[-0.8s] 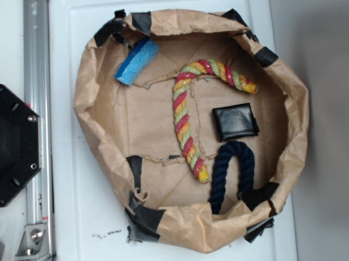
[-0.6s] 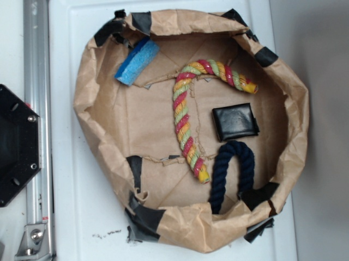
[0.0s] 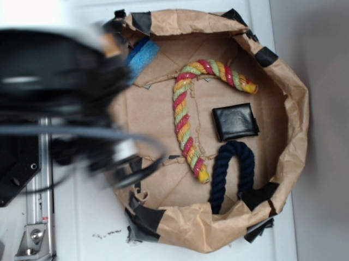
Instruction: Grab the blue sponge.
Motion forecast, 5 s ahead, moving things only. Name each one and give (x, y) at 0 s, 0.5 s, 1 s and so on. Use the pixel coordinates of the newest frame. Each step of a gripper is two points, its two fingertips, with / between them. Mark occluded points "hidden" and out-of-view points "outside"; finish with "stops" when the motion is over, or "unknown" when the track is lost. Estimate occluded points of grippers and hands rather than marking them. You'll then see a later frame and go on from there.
blue sponge: (136, 61) hidden hidden hidden hidden hidden hidden (143, 64) (152, 69) (152, 66) (153, 65)
multicolored rope: (202, 107) (202, 107) (202, 107) (202, 107) (202, 107) (202, 107) (203, 107) (205, 107) (208, 109) stops
black robot gripper: (98, 160)/(82, 82) (200, 133)/(176, 63) (194, 133)/(172, 64) (189, 133)/(167, 65) (174, 124)/(148, 58) (169, 117)/(142, 52) (173, 119)/(146, 54) (180, 125)/(154, 62) (190, 137)/(165, 75) (174, 134)/(151, 68) (165, 132)/(145, 63)

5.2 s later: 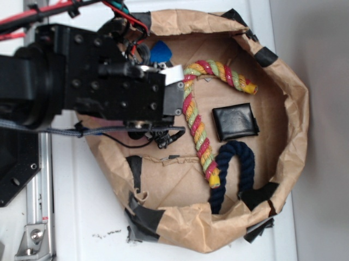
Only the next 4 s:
blue sponge: (153, 65) (170, 59) hidden hidden hidden hidden hidden hidden hidden
multicolored rope: (208, 109) (211, 109) (212, 109) (214, 108) (216, 104) (219, 101) (221, 98) stops
black robot gripper: (165, 132)/(146, 63) (187, 123)/(160, 59) (195, 117)/(165, 53) (197, 113)/(168, 48) (198, 105)/(171, 43) (198, 97)/(174, 38) (198, 90)/(177, 33) (199, 105)/(181, 45) (199, 120)/(184, 57)

